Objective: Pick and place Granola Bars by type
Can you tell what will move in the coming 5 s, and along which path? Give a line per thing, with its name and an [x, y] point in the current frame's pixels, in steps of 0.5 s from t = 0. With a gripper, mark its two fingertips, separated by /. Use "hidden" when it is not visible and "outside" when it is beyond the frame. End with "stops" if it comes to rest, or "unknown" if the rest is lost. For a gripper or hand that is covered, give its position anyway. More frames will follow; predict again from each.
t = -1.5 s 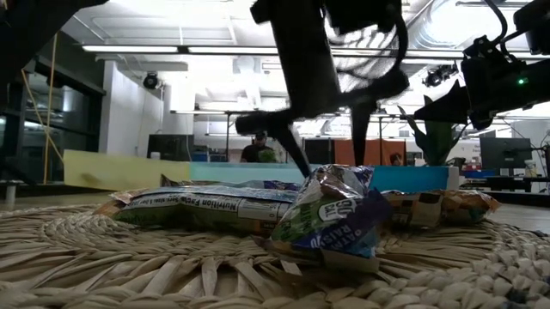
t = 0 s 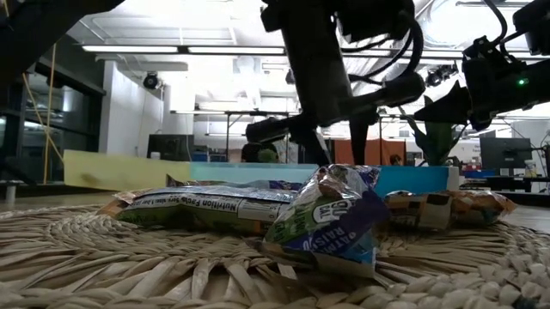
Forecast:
blue granola bar: hidden hidden hidden hidden hidden [223, 34] [197, 70] hidden hidden hidden hidden
robot's left gripper: [342, 192]/[361, 187] [375, 110]/[392, 102] [370, 20]/[384, 9] outside outside [230, 19]/[239, 20] [201, 67]/[209, 69] [182, 125]/[189, 128] [179, 160]/[186, 163] [170, 175]/[178, 177] [172, 174]/[187, 178]

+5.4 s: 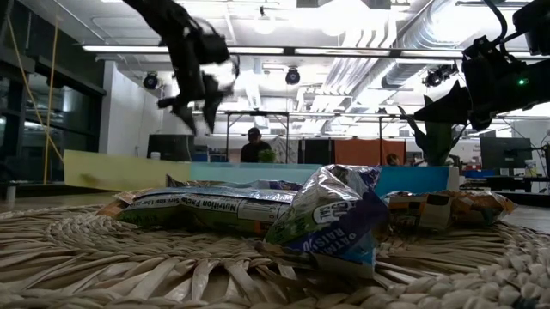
oatmeal raisin granola bar: [330, 221] [330, 221] [330, 221] [330, 221] [330, 221] [330, 221] [330, 221] [329, 220] [324, 220] [331, 221] [342, 224]
robot's left gripper: [196, 138]/[211, 137] [243, 66]/[247, 47] [243, 29]/[246, 7] [246, 38]/[252, 12] [250, 102]/[259, 84] [248, 149]/[257, 138] [259, 168]/[270, 157] [255, 181]/[264, 170] [249, 207]/[258, 201] [249, 210]/[255, 207] [251, 206]/[254, 204]

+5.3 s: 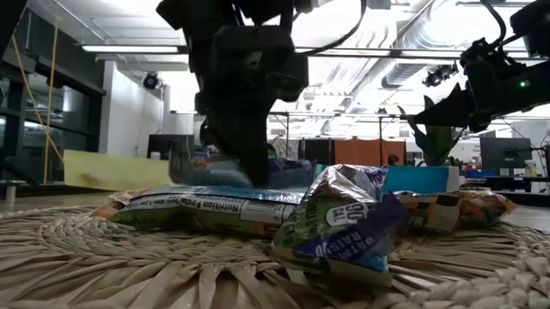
purple and blue granola bar: [242, 171] [253, 95] [246, 9] hidden hidden [247, 41] [248, 84] [236, 135] hidden hidden hidden
robot's left gripper: [260, 186]/[263, 183] [278, 121]/[281, 116] [276, 11]/[279, 3] outside outside [248, 7]/[253, 5] [253, 77]/[258, 75] [244, 135]/[249, 133] [236, 167]/[241, 166] [239, 170]/[252, 167] [269, 106]/[279, 98]

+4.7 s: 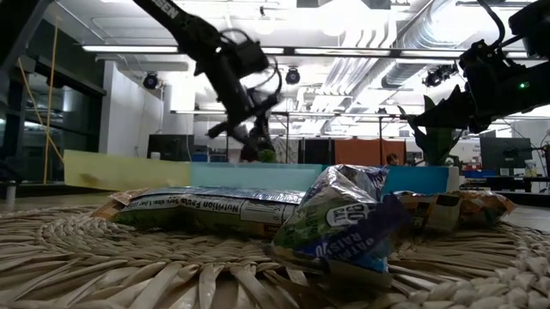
robot's left gripper: [257, 156]/[269, 151] [268, 55]/[277, 42] outside outside outside outside outside [357, 63]/[416, 37] [333, 89]/[385, 68] [324, 85]/[382, 61] [285, 134]/[407, 92]

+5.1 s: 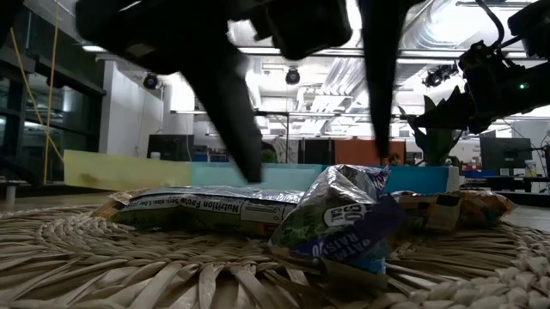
oatmeal raisin granola bar: [339, 225] [374, 232] [392, 236] [373, 237] [366, 202] [376, 143] [384, 83] [339, 38] [320, 6] [307, 0] [290, 11]
robot's left gripper: [261, 167]/[383, 136] [308, 216]/[451, 182] [307, 294]/[482, 273] [314, 301]/[405, 294] [345, 278]/[422, 269] [341, 234]/[413, 222] [379, 120]/[419, 105] [323, 52]/[345, 42] outside [294, 4]/[302, 0] outside

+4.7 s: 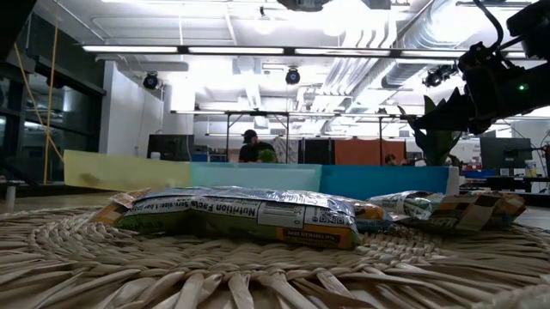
oatmeal raisin granola bar: [301, 0] [283, 18] [265, 36] [267, 73] [273, 115] [263, 149] hidden hidden hidden hidden hidden
robot's left gripper: [291, 8]/[298, 4] outside [262, 31]/[267, 30] [258, 85]/[262, 84] [273, 124]/[277, 123] [253, 149]/[258, 149] [253, 171]/[258, 171] [260, 190]/[271, 189] [257, 187]/[279, 183] [259, 171]/[280, 166] [260, 66]/[277, 57]

